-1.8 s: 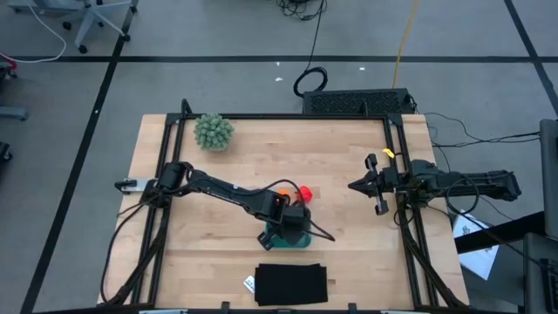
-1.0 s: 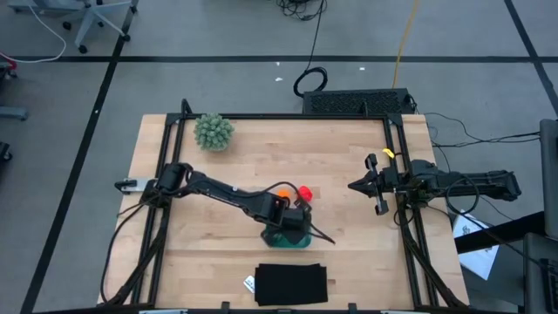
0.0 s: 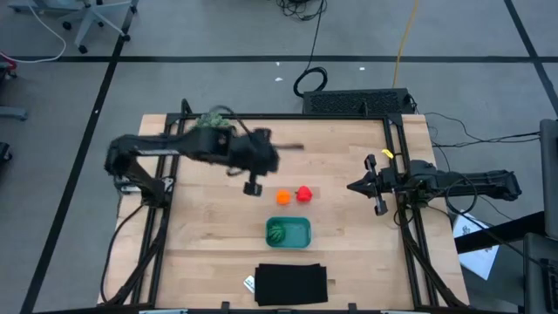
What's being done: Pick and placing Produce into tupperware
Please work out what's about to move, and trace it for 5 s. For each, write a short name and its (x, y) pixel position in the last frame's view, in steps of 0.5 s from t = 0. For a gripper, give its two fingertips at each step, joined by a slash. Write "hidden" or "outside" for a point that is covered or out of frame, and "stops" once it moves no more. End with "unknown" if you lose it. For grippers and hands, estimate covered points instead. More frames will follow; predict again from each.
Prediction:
robot's left gripper: (278, 166)/(278, 166) (253, 153)/(253, 153) (241, 156)/(241, 156) (227, 158)/(227, 158) (225, 161)/(225, 161) (217, 168)/(217, 168) (220, 173)/(220, 173) stops

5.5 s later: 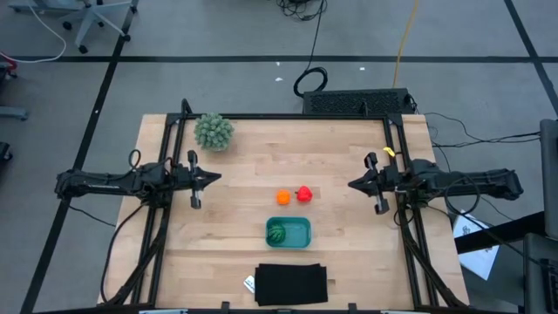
robot's right gripper: (348, 184)/(348, 184) (348, 177)/(348, 177) (345, 166)/(345, 166) (333, 157)/(333, 157) (309, 155)/(309, 155) (301, 152)/(301, 152) (300, 159)/(300, 159) (303, 175)/(303, 175) (303, 177)/(303, 176) (302, 188)/(302, 174) (300, 190)/(303, 171)

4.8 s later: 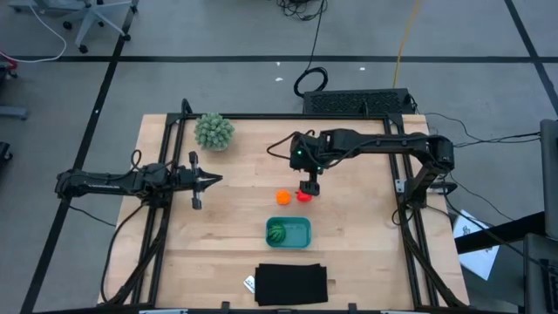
red toy fruit: (303, 194) (303, 194) (303, 194) (303, 194) (303, 194) (303, 194) (304, 194) (305, 191) (304, 182) (305, 173) (307, 166)
robot's right gripper: (300, 188)/(302, 168) (303, 194)/(306, 175) (305, 199)/(306, 180) (304, 201)/(306, 182) (304, 204)/(305, 185) (303, 203)/(304, 185) (303, 201)/(304, 188) (304, 198)/(305, 185) (304, 190)/(305, 176) (306, 180)/(307, 166) (307, 173)/(309, 158)

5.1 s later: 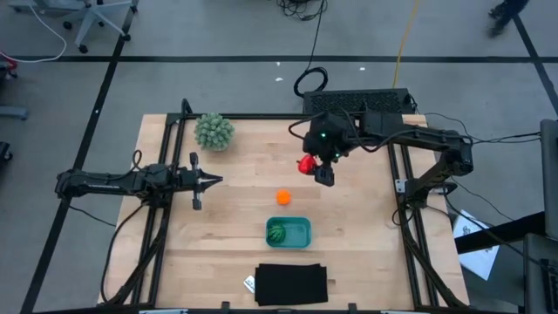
red toy fruit: (307, 165) (303, 184) (299, 201) (296, 214) (296, 222) (296, 226) (295, 231) stops
robot's right gripper: (308, 173)/(310, 158) (306, 187)/(307, 171) (301, 209)/(300, 193) (300, 220)/(297, 204) (299, 228)/(295, 213) (300, 238)/(294, 222) stops

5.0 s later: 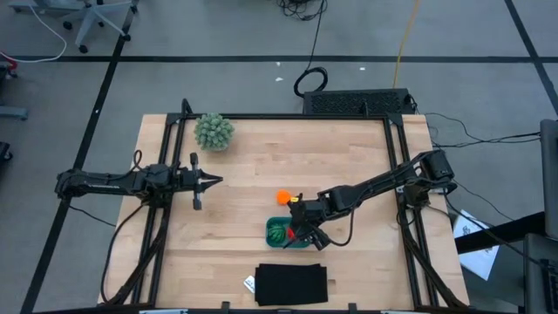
robot's right gripper: (300, 239)/(291, 225) (300, 238)/(291, 225) (302, 236)/(293, 223) (301, 236)/(292, 222) (301, 236)/(291, 220) (299, 232)/(290, 216) (298, 228)/(289, 212) (296, 216)/(290, 204) (295, 210)/(294, 209) (299, 207)/(299, 207) (300, 211)/(300, 211)

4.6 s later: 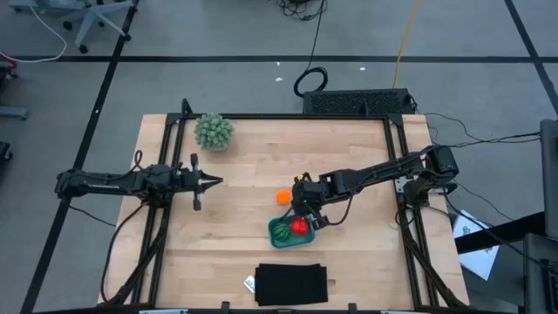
robot's right gripper: (300, 208)/(300, 208) (299, 209)/(299, 209) (301, 212)/(301, 212) (302, 215)/(302, 215) (303, 216)/(303, 216) (302, 215)/(302, 215) (301, 213)/(301, 213) (298, 199)/(298, 199) (320, 177)/(320, 177) (336, 171)/(336, 171) (340, 172)/(340, 172)

